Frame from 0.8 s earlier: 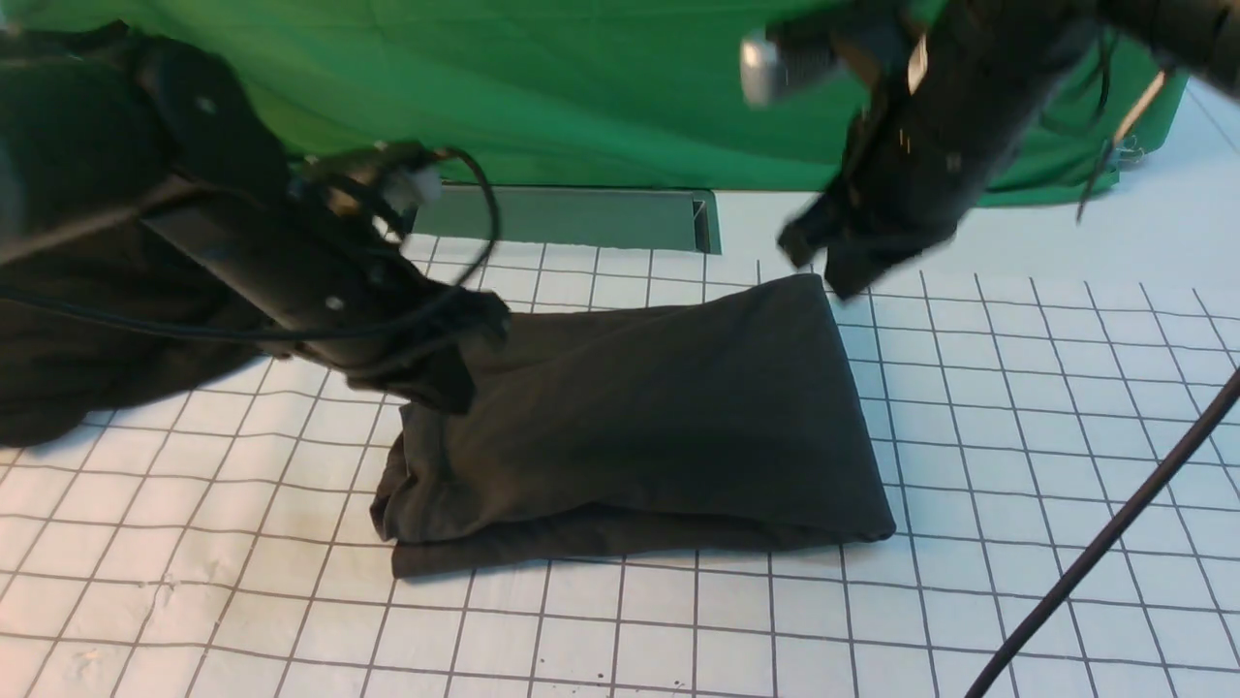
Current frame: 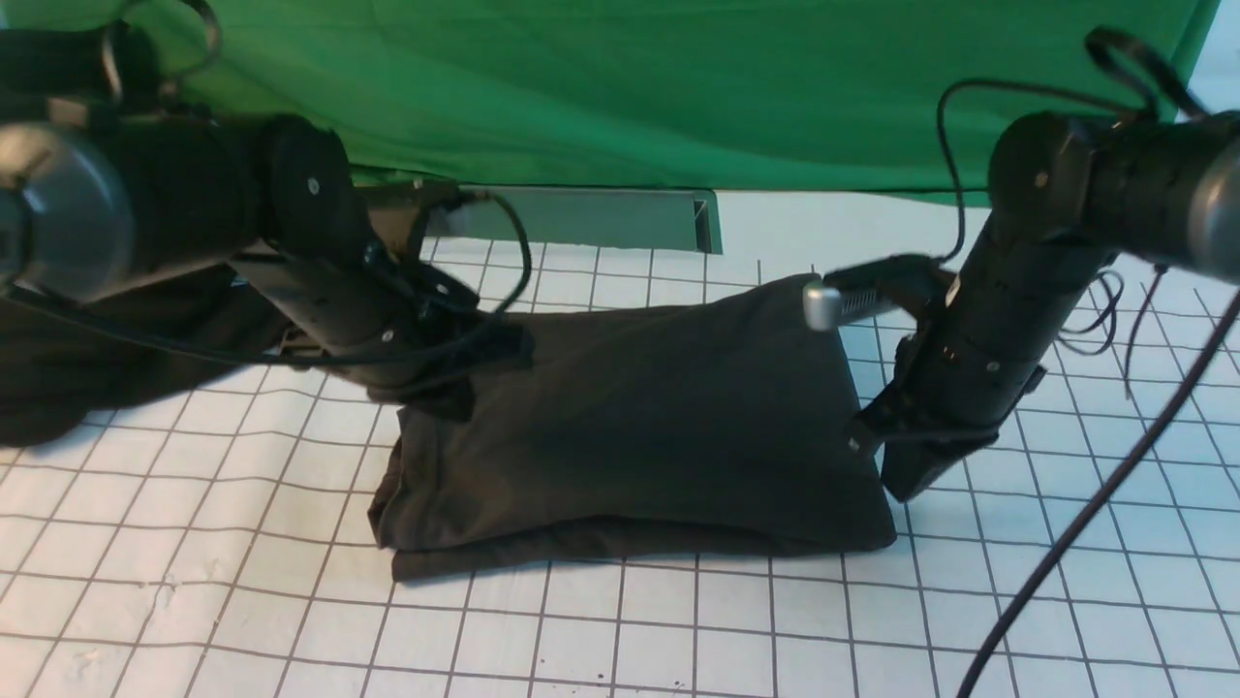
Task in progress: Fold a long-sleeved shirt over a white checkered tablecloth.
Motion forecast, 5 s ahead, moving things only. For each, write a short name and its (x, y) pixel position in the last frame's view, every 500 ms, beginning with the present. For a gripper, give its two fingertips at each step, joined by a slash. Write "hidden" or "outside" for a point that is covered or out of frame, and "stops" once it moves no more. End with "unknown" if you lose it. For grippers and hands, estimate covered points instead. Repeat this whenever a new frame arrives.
robot's left gripper: (460, 413)/(461, 413) (604, 512)/(604, 512) (559, 288)/(560, 288) (172, 387)/(173, 387) (149, 548)/(150, 548) (159, 569)/(160, 569) (55, 538)/(57, 538) (7, 629)/(9, 629) stops
robot's right gripper: (893, 494)/(893, 494) (898, 424)/(898, 424) outside outside outside outside outside outside outside outside outside

